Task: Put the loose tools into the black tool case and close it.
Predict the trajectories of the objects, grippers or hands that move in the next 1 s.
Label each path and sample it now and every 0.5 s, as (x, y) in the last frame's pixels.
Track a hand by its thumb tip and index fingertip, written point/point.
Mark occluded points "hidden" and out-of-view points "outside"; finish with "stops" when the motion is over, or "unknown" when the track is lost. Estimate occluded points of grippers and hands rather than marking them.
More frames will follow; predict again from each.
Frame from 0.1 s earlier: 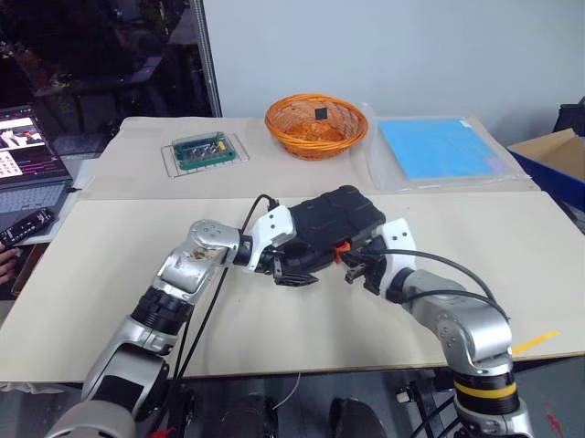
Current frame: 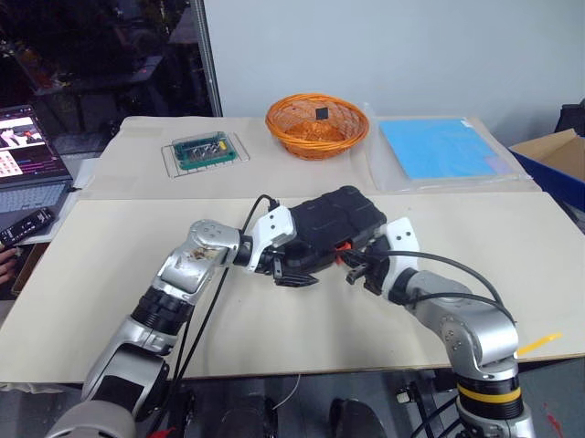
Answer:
orange tool case latch: (343, 251) (341, 256) (335, 261)
human hand: (5, 246)/(17, 250) (5, 248)/(17, 253) (2, 258)/(14, 262)

